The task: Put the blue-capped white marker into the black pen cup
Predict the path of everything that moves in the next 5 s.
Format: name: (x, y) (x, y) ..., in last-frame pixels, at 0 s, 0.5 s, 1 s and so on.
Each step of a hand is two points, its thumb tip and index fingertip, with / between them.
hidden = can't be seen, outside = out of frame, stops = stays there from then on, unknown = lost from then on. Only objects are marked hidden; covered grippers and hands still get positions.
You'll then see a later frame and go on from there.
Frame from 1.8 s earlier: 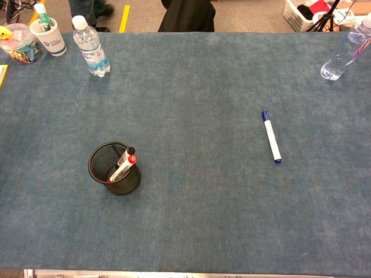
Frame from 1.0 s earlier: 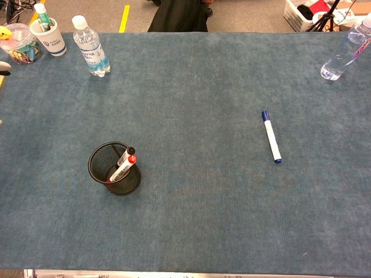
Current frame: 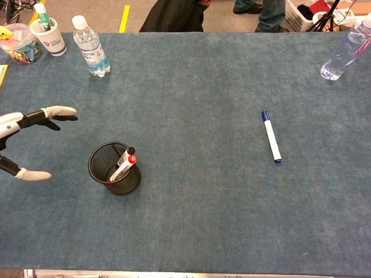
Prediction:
black mesh pen cup: (115, 168) (115, 168) (115, 168) (115, 168) (112, 169) (104, 147) (93, 124) (89, 117) (91, 121) stops
red-capped white marker: (121, 171) (121, 171) (121, 171) (120, 171) (118, 170) (110, 148) (99, 127) (94, 121) (96, 125) stops
black-capped white marker: (123, 160) (123, 160) (123, 160) (123, 160) (121, 160) (112, 138) (100, 119) (96, 115) (98, 118) stops
left robot hand: (50, 175)/(76, 112) (75, 185)/(102, 123) (93, 191)/(120, 132) (103, 193)/(129, 138) (107, 188)/(129, 145) (99, 166)/(119, 123) (90, 143)/(107, 99) (87, 135)/(103, 92) (89, 139)/(105, 95) stops
right robot hand: outside outside outside outside outside (368, 105)/(355, 65) (337, 125)/(321, 97) (301, 141)/(287, 128) (283, 148)/(272, 140) stops

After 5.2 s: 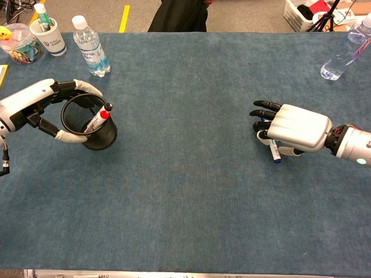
black mesh pen cup: (89, 122) (89, 122) (95, 118) (115, 117) (131, 118) (141, 117) (141, 117) (139, 120) (134, 123) (126, 125) (122, 127)
blue-capped white marker: (271, 137) (274, 136) (259, 104) (210, 75) (167, 64) (147, 73) (151, 89) (151, 110) (144, 115) (135, 116) (129, 118)
red-capped white marker: (94, 125) (94, 125) (100, 122) (121, 121) (138, 122) (148, 121) (149, 121) (146, 125) (140, 127) (131, 127) (126, 130)
black-capped white marker: (97, 118) (96, 118) (103, 115) (124, 115) (141, 117) (151, 116) (151, 116) (148, 120) (142, 122) (133, 122) (128, 125)
left robot hand: (87, 139)/(103, 96) (86, 139)/(102, 96) (93, 136)/(110, 92) (113, 134)/(131, 92) (129, 135)/(149, 94) (138, 134)/(159, 93) (139, 133)/(158, 92) (137, 135)/(156, 95) (132, 137)/(148, 99) (122, 135)/(137, 90) (102, 129)/(116, 70)
right robot hand: (278, 149)/(269, 144) (275, 148)/(271, 144) (259, 120)/(255, 111) (210, 83)/(209, 72) (167, 68)/(167, 54) (147, 74)/(145, 61) (156, 81)/(148, 58) (176, 59)/(153, 13) (209, 51)/(189, 6) (225, 52)/(206, 7) (256, 49)/(238, 4)

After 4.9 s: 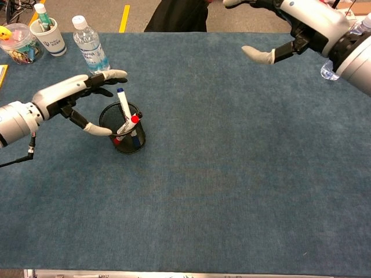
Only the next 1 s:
left robot hand: (112, 133)/(127, 74) (63, 113)/(70, 54) outside
right robot hand: (242, 48)/(224, 3) (311, 51)/(296, 7) outside

